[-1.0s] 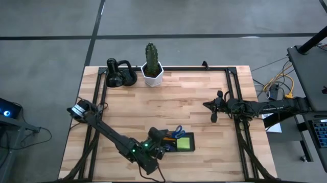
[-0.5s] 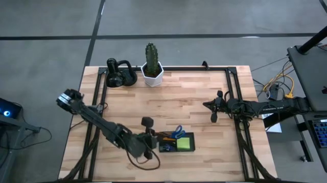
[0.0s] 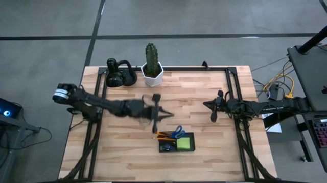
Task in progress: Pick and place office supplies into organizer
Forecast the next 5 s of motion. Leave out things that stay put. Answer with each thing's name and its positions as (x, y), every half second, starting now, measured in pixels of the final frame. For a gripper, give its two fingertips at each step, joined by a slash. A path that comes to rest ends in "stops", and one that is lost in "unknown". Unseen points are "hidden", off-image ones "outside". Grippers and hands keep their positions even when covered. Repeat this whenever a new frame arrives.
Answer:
robot's left gripper: (173, 115)/(173, 115) (156, 105)/(156, 105) (137, 107)/(137, 107) (132, 107)/(132, 107) (130, 107)/(130, 107) (130, 108)/(130, 108) stops
robot's right gripper: (203, 103)/(203, 103) (203, 102)/(203, 102) (202, 98)/(202, 98) (202, 98)/(202, 98) (202, 98)/(202, 98) (203, 112)/(203, 112) (207, 108)/(207, 108) stops

